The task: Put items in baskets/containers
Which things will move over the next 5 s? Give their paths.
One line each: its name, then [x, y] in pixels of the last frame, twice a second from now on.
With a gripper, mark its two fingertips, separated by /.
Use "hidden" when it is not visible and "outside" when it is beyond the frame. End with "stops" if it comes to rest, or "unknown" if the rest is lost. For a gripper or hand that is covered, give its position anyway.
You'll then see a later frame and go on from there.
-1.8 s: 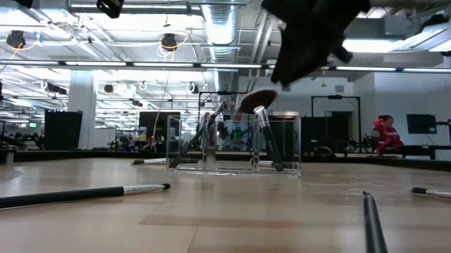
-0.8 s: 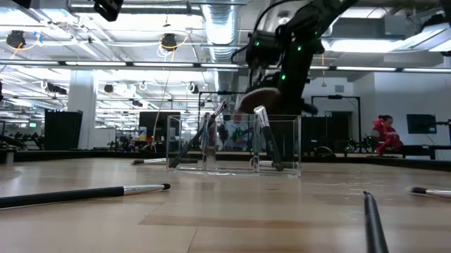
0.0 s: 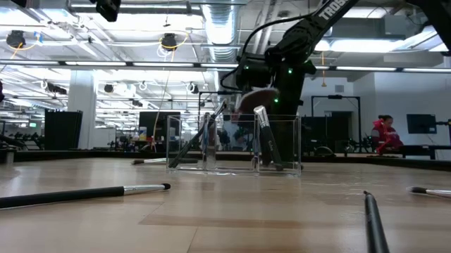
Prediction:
round-headed makeup brush: [276, 164] [291, 164] [290, 117] [256, 89] [227, 70] [223, 91] [226, 105] [229, 115] [227, 133] stops
robot's right gripper: [265, 166]/[273, 166] [280, 166]/[283, 165] [286, 118]/[289, 118] [244, 37]/[246, 39] [216, 66]/[220, 67] [215, 83]/[219, 84] [218, 98]/[223, 99] [219, 105]/[224, 106] [220, 108]/[227, 110] [221, 83]/[228, 85] [270, 18]/[273, 21]

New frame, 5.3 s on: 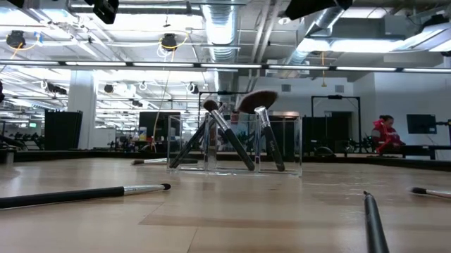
robot's left gripper: outside outside outside outside [130, 47]/[128, 42] [136, 110]/[134, 108] [52, 102]/[43, 95] outside outside outside outside
robot's right gripper: [287, 15]/[290, 18] [286, 19]/[289, 21] [283, 24]/[286, 26] stops

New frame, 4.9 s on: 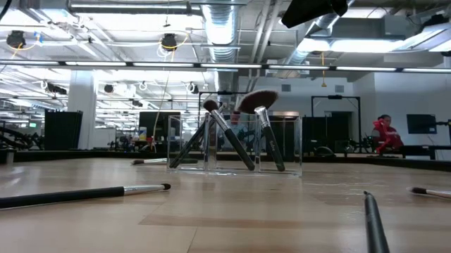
thin black makeup brush: hidden hidden hidden hidden hidden hidden hidden [10, 16] [42, 14] [83, 12] [114, 10]
robot's left gripper: outside outside outside outside outside outside outside outside [13, 17]/[11, 16] outside outside

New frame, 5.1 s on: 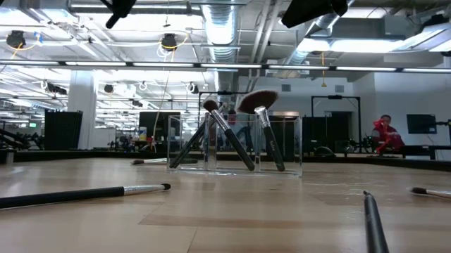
thin black makeup brush: [121, 9] [134, 4] hidden hidden hidden hidden hidden hidden hidden hidden hidden

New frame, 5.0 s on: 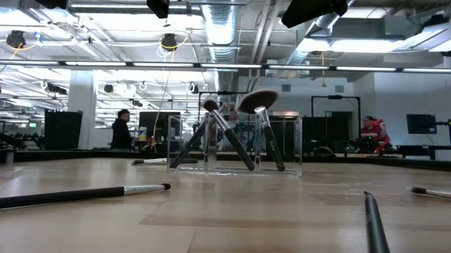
thin black makeup brush: hidden [182, 7] [192, 35] [197, 53] [197, 51] [198, 62] [199, 73] [199, 84] [198, 94] [197, 99] [196, 101]
robot's left gripper: outside outside [193, 40]/[193, 39] [198, 56]/[198, 55] [197, 54]/[197, 54] [196, 56]/[196, 55] [200, 86]/[200, 86] [200, 85]/[200, 85] [198, 94]/[198, 93] [197, 101]/[197, 100] [197, 104]/[197, 103]
robot's right gripper: [283, 23]/[286, 26] [283, 23]/[286, 26] [283, 23]/[286, 26] [283, 23]/[286, 26] [283, 23]/[286, 26] [272, 10]/[275, 13] outside [242, 19]/[246, 23] [239, 12]/[243, 17] stops

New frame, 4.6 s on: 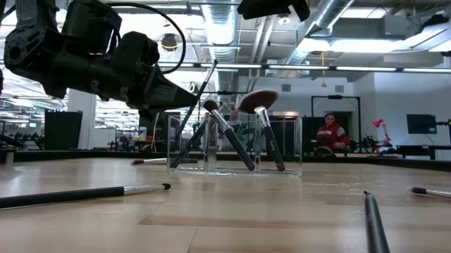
thin black makeup brush: [197, 100] [196, 101] [195, 103] [192, 115] [191, 123] [190, 134] stops
robot's left gripper: [197, 101]/[197, 101] [197, 104]/[197, 103] [196, 105]/[196, 104] [194, 116]/[194, 114] [194, 117]/[195, 113] [195, 91]/[195, 87] [180, 68]/[179, 63] [164, 102]/[165, 100] [157, 112]/[158, 112] [167, 100]/[168, 100] [156, 98]/[156, 97]
robot's right gripper: [239, 12]/[243, 16] [239, 12]/[243, 16] [239, 12]/[243, 16] [238, 12]/[243, 16] [239, 12]/[243, 17] [235, 24]/[239, 28] [232, 24]/[236, 29] [232, 26]/[236, 30] [232, 25]/[236, 30] [230, 38]/[234, 42] [252, 54]/[256, 58]

